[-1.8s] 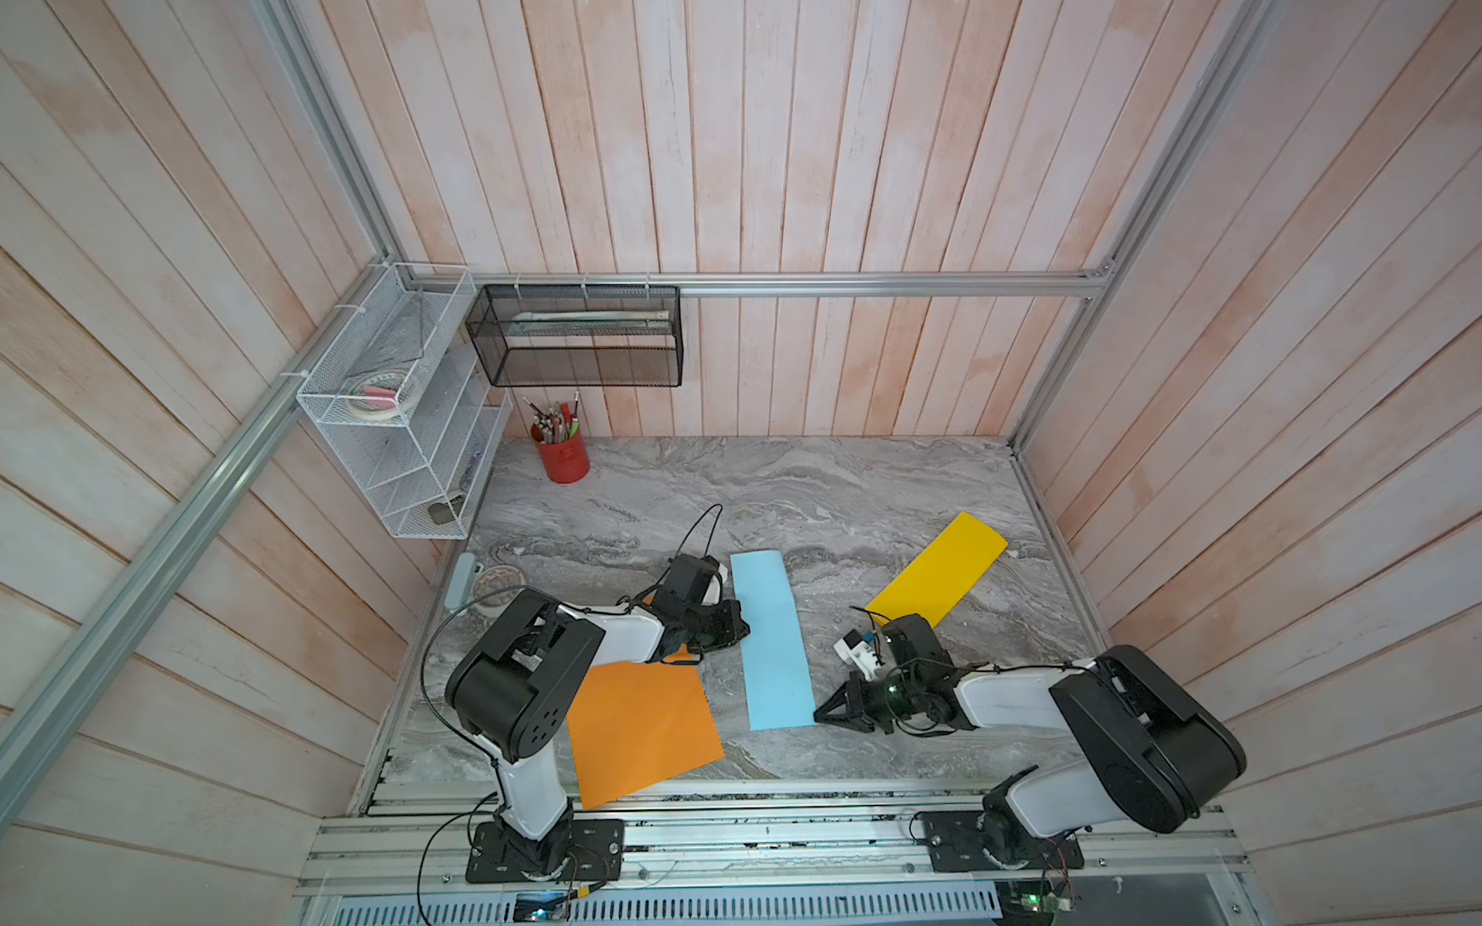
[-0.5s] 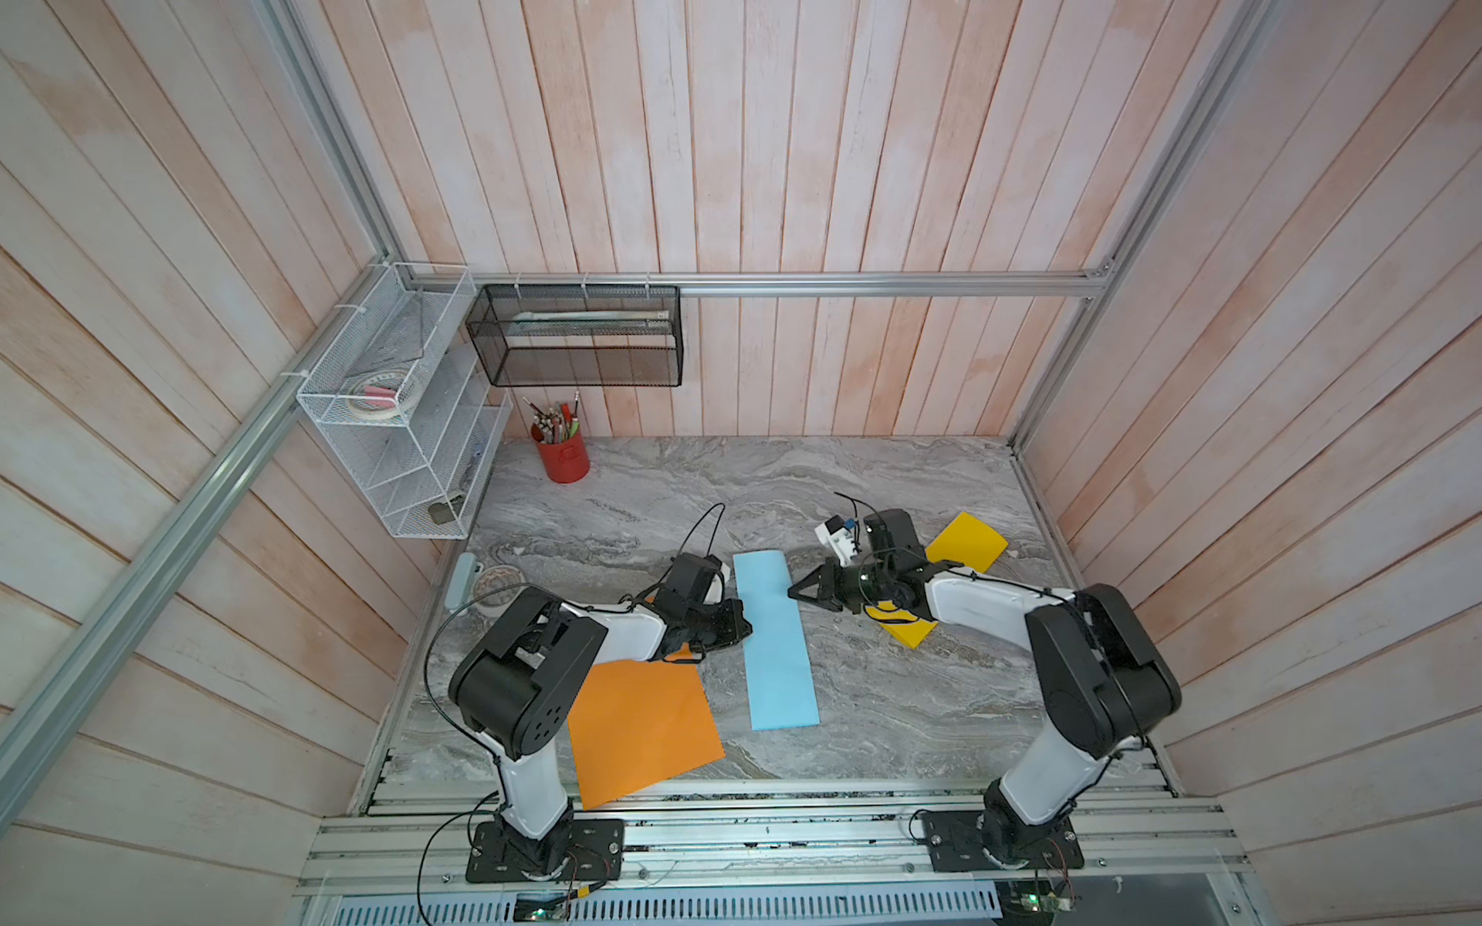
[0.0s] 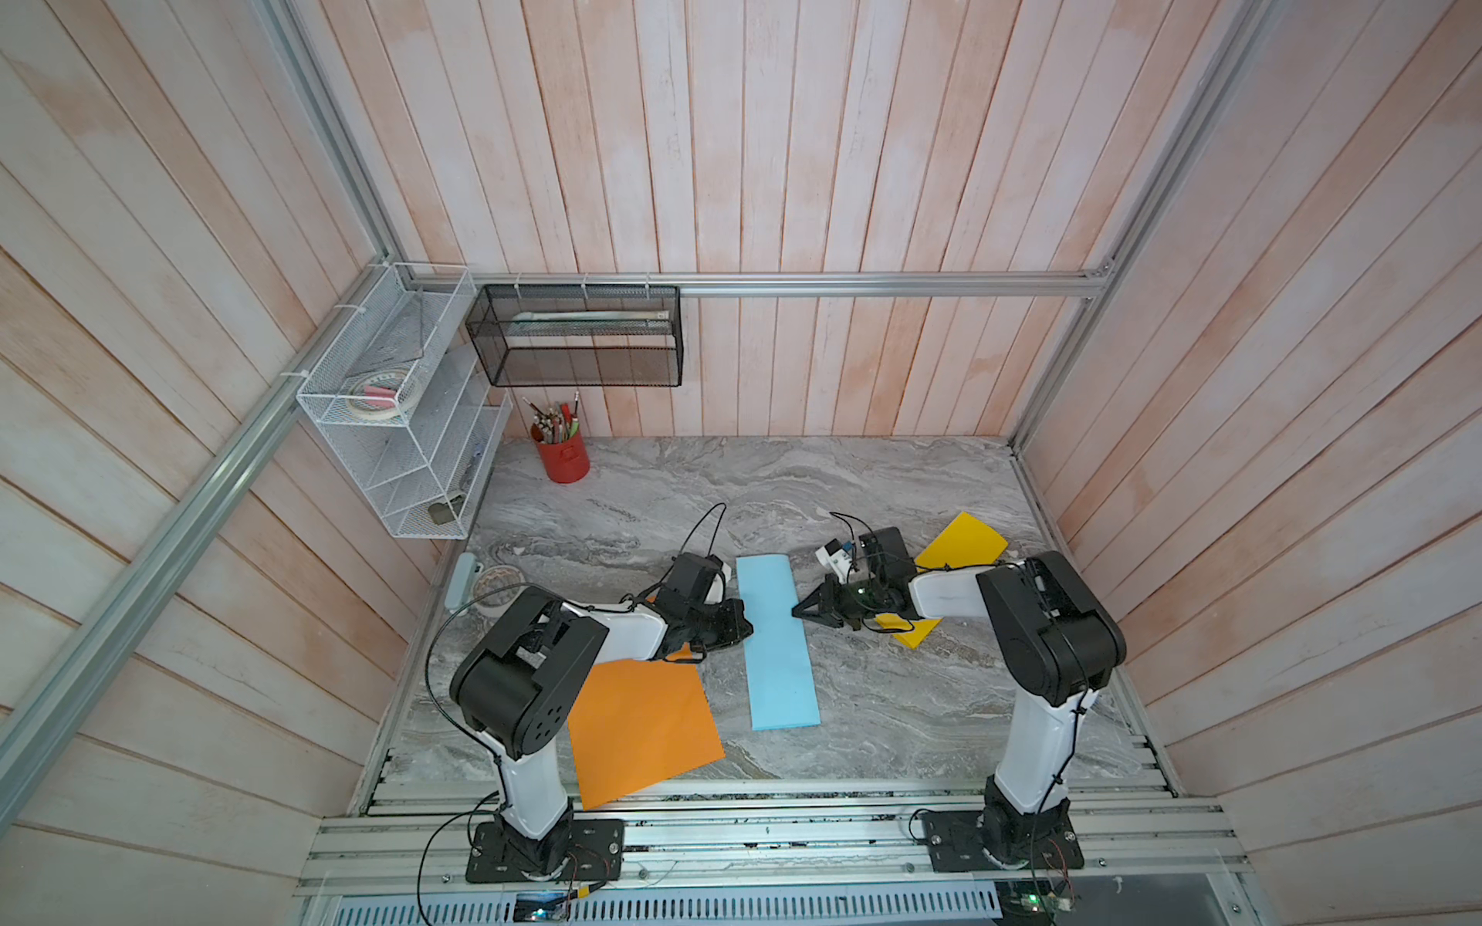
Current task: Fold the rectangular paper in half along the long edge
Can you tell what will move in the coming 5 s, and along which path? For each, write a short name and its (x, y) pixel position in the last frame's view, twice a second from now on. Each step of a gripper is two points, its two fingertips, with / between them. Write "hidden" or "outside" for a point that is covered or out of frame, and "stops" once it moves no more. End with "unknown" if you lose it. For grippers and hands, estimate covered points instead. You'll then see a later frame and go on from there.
robot's left gripper: (751, 631)/(751, 631) (752, 631)/(752, 631) (752, 631)/(752, 631) (753, 631)/(754, 631) (754, 631)/(754, 631) (752, 631)/(752, 631) (761, 570)/(762, 570) (758, 595)/(758, 595) stops
robot's right gripper: (794, 612)/(794, 612) (804, 609)/(804, 609) (792, 601)/(792, 601) (808, 589)/(808, 589) (792, 586)/(792, 586) (794, 587)/(794, 587) (793, 587)/(793, 587) (793, 587)/(793, 587) (815, 582)/(815, 582) (789, 578)/(789, 578) (822, 573)/(822, 573)

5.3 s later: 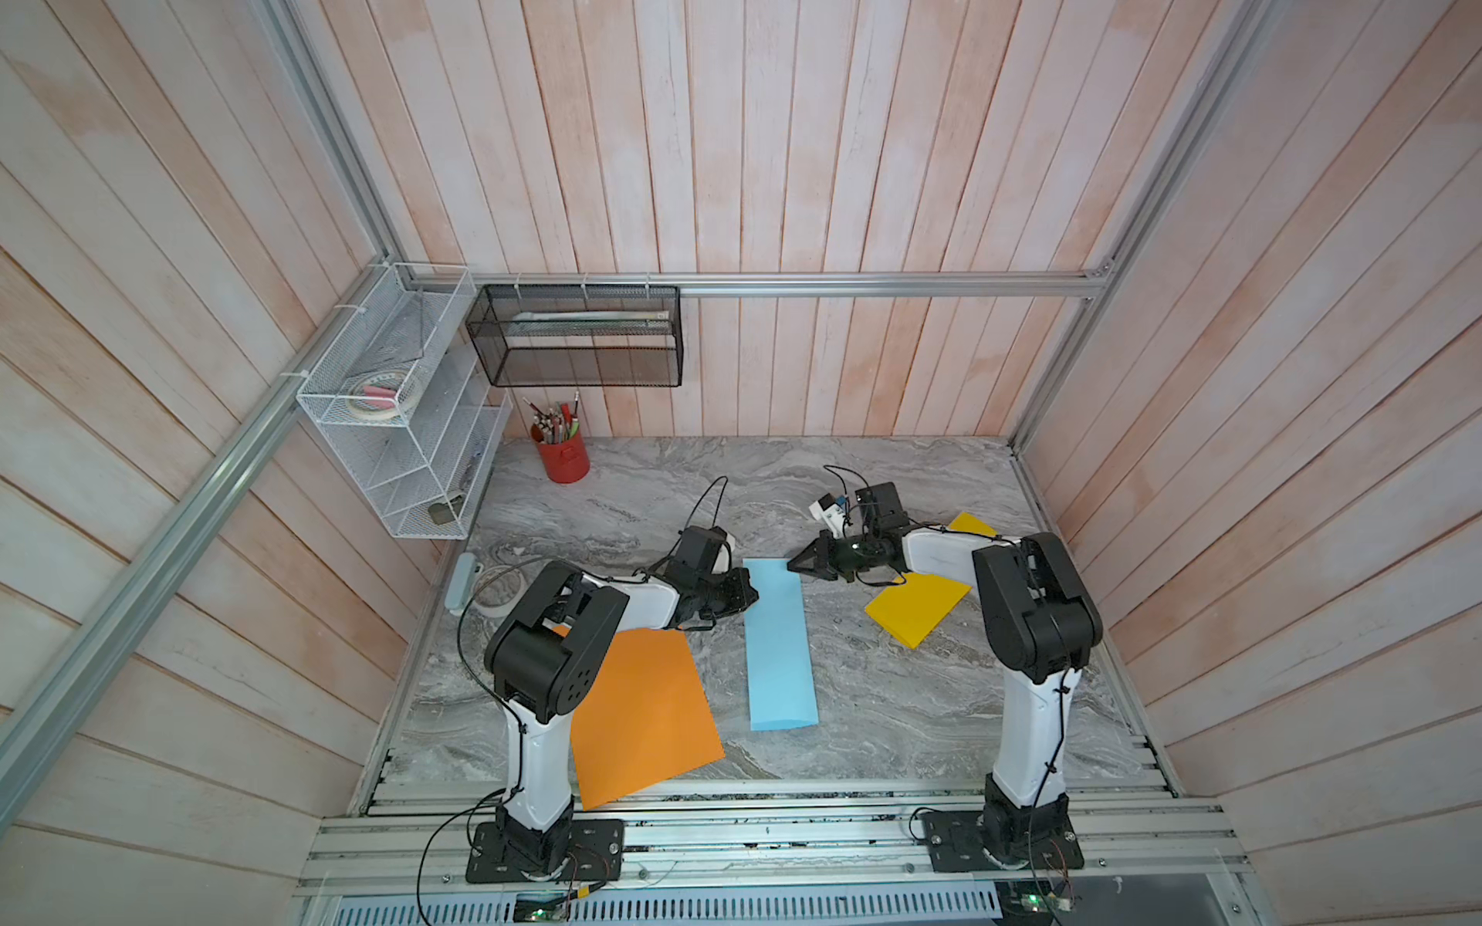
robot's right gripper: (789, 566)/(789, 566) (809, 570)/(809, 570) (790, 559)/(790, 559) (816, 561)/(816, 561) (791, 616)/(791, 616) (811, 699)/(811, 699) (808, 664)/(808, 664) (794, 678)/(794, 678) (833, 717)/(833, 717) (809, 661)/(817, 669) (794, 654)/(794, 654)

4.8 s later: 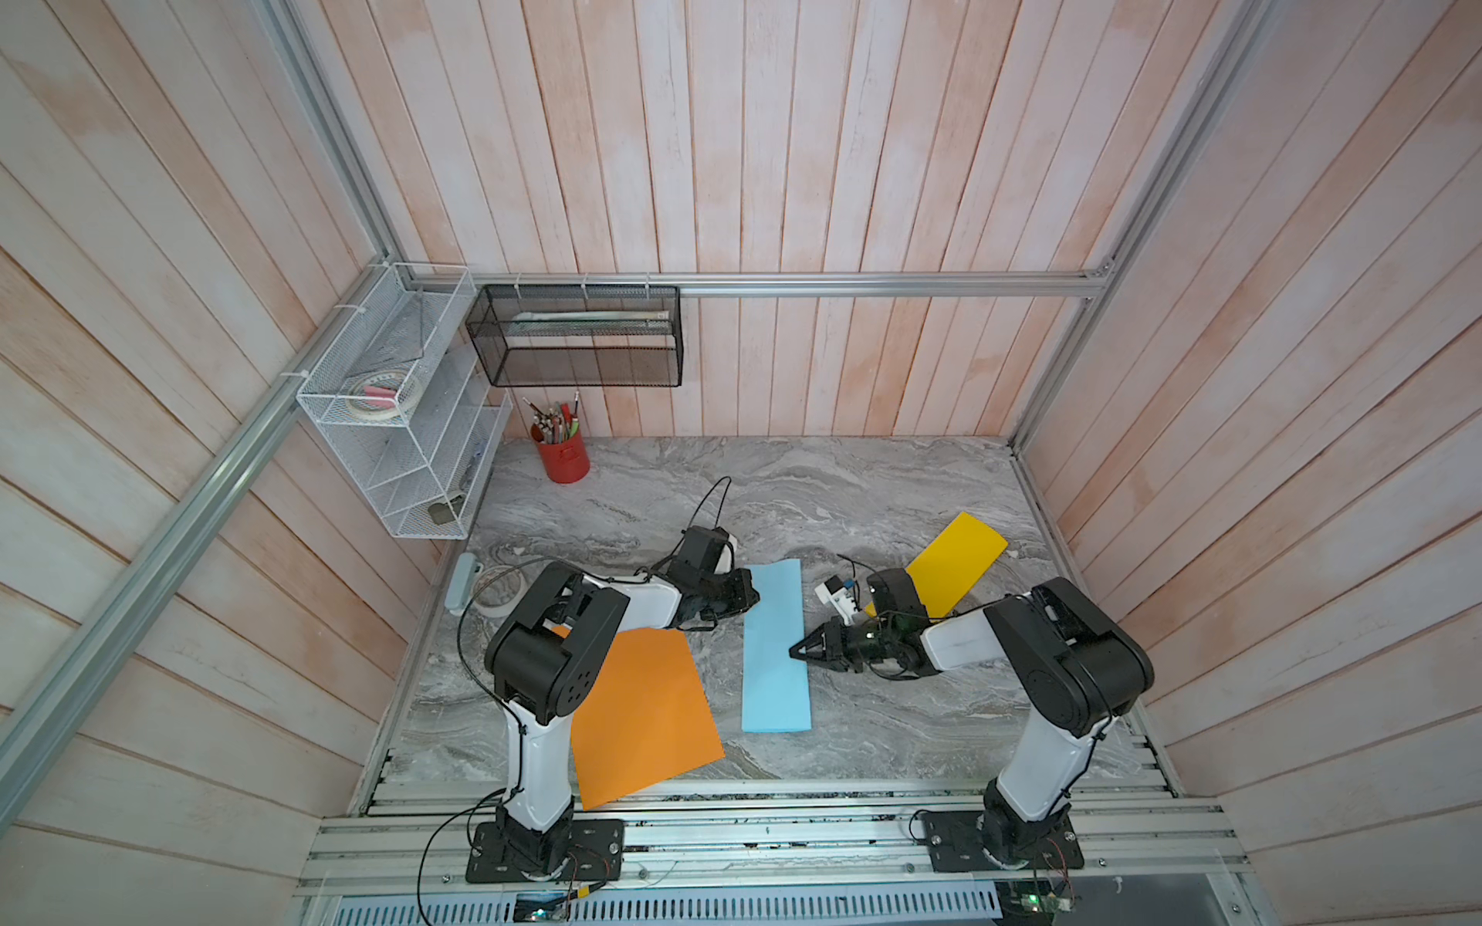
light blue paper: (773, 646) (784, 616) (835, 567) (890, 554) stops
orange paper: (634, 699) (634, 699) (634, 699) (634, 699) (634, 699) (648, 690) (677, 669) (719, 648) (725, 646) (728, 644) (735, 639)
robot's left gripper: (758, 599)/(758, 599) (742, 586)/(758, 581) (695, 509)/(727, 502) (680, 556)/(707, 546) (658, 615)/(663, 613) (633, 664)/(633, 664) (671, 645)/(671, 645) (736, 612)/(736, 611) (730, 598)/(730, 598) (729, 632)/(730, 632) (739, 631)/(739, 631)
robot's right gripper: (792, 653)/(794, 654) (791, 645)/(791, 645) (867, 556)/(867, 556) (908, 560)/(911, 567) (927, 564)/(936, 576) (832, 587)/(844, 595) (820, 587)/(832, 595) (803, 621)/(815, 628) (791, 628)/(803, 635) (784, 626)/(798, 633) (764, 616)/(778, 623)

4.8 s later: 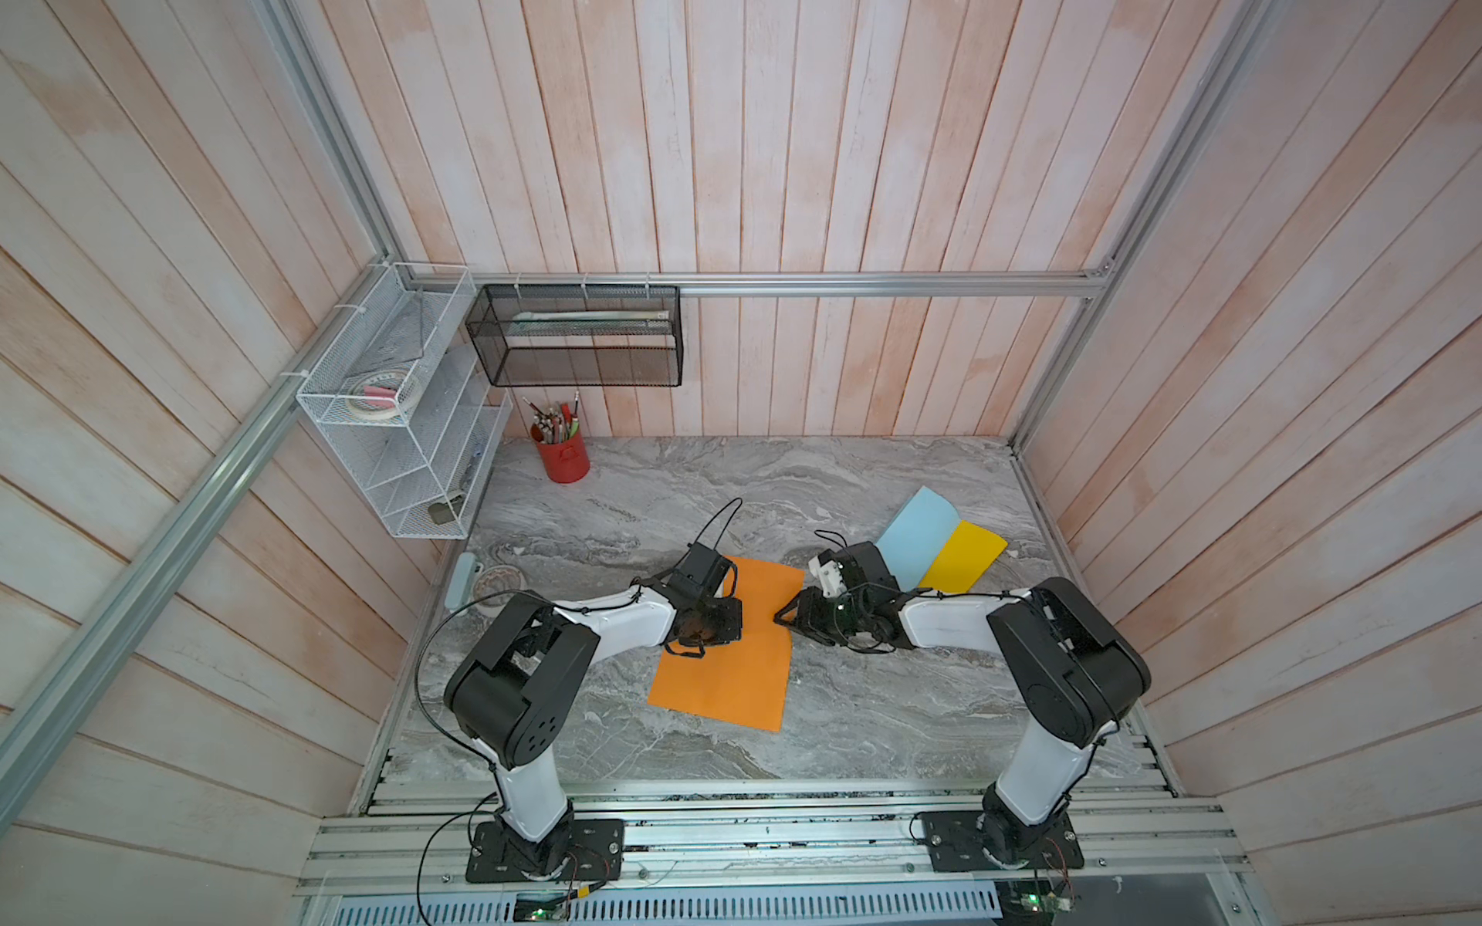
orange paper: (732, 641) (739, 637) (746, 633) (747, 636) (759, 633) (763, 633) (764, 634) (760, 627) (754, 631) (745, 634) (741, 635)
robot's right gripper: (776, 620)/(790, 628) (760, 621)/(772, 630) (777, 648)/(788, 656) (789, 637)/(789, 637) (802, 628)/(802, 628) (804, 628)/(804, 628) (806, 631)/(806, 631) (803, 617)/(803, 617) (782, 624)/(782, 624) (755, 627)/(755, 627) (739, 619)/(739, 619)

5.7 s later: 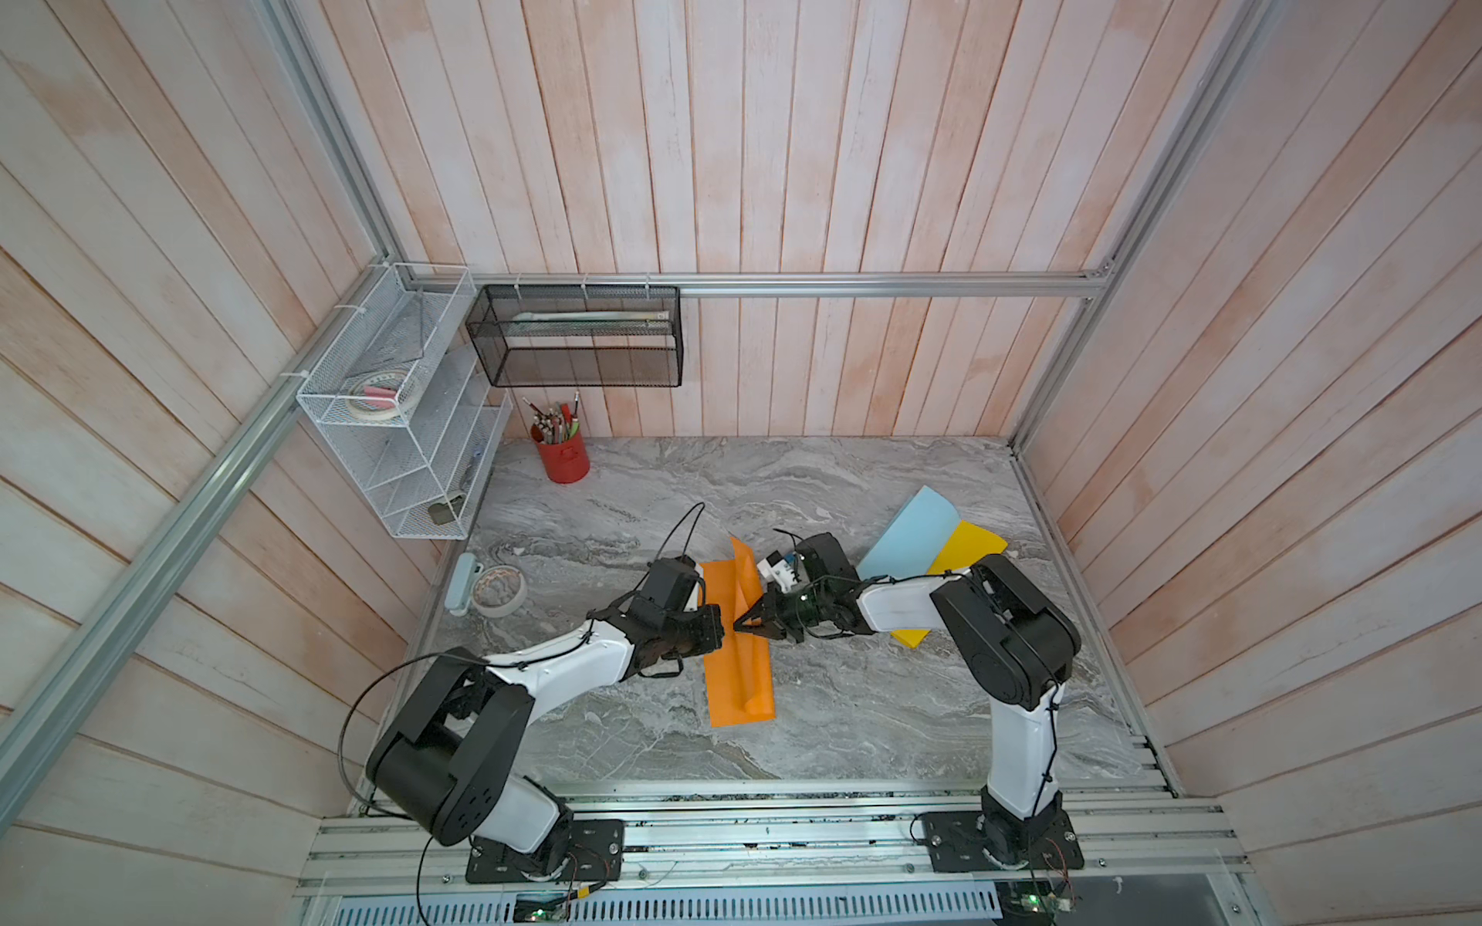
robot's left gripper: (722, 632)/(722, 632) (696, 660)/(697, 660) (706, 654)/(706, 654) (708, 653)/(709, 653) (697, 658)/(697, 658) (699, 654)/(699, 654) (700, 653)/(700, 653) (701, 653)/(701, 653) (701, 653)/(701, 653) (702, 653)/(702, 653) (709, 631)/(709, 631)

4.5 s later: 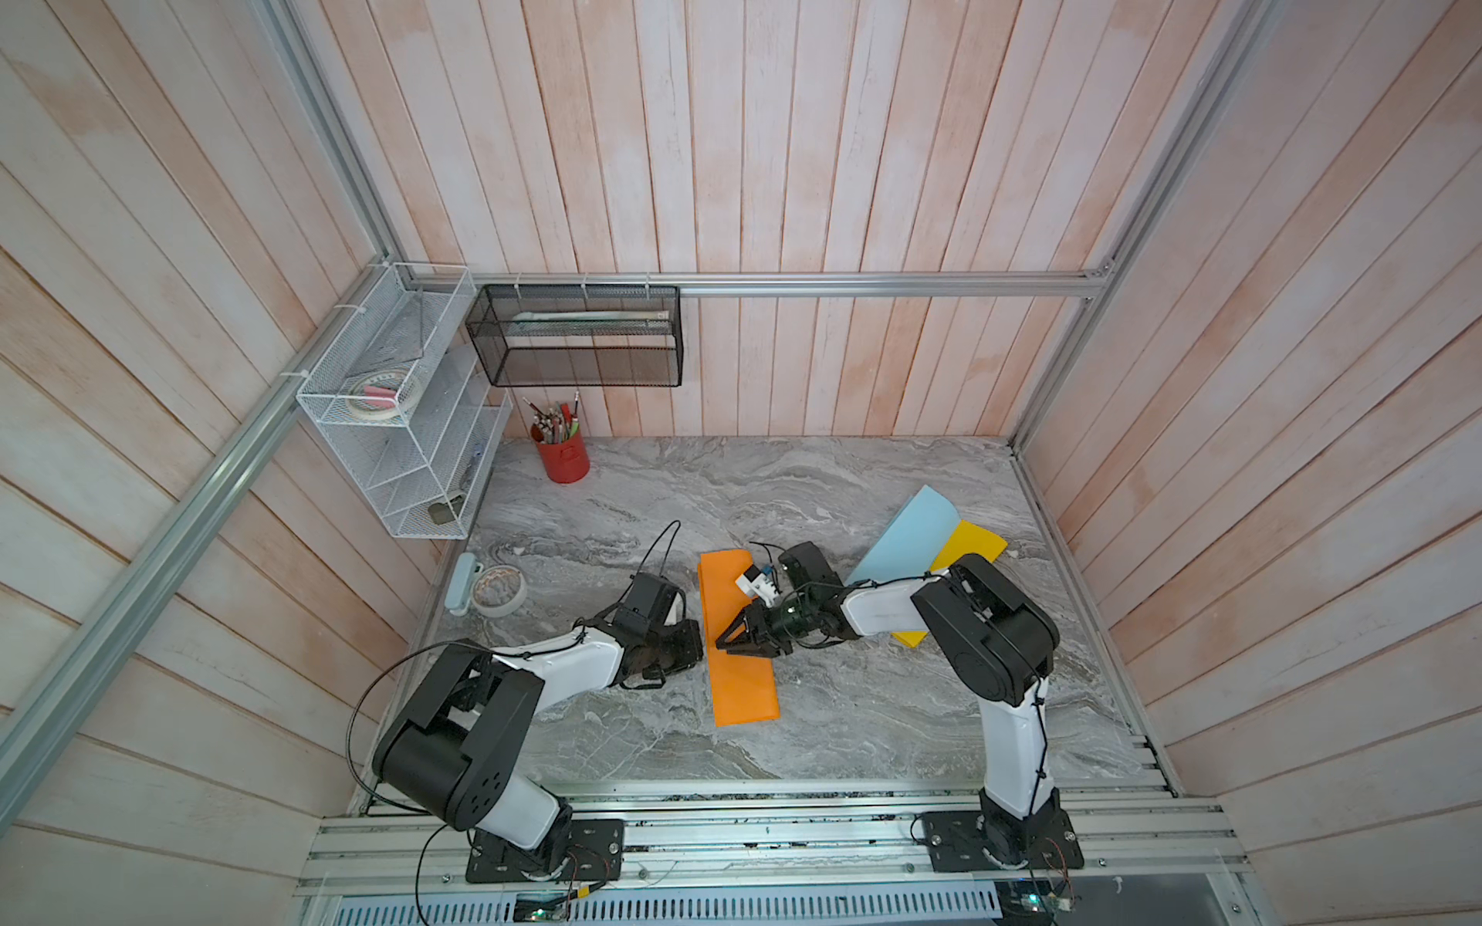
robot's right gripper: (717, 645)/(726, 651) (717, 647)/(726, 653) (717, 650)/(725, 655) (715, 652)/(723, 657) (715, 653)/(723, 658) (713, 653)/(721, 658) (712, 654)/(721, 659) (712, 656)/(720, 661) (712, 657)/(720, 662) (712, 657)/(720, 662) (734, 618)/(736, 619)

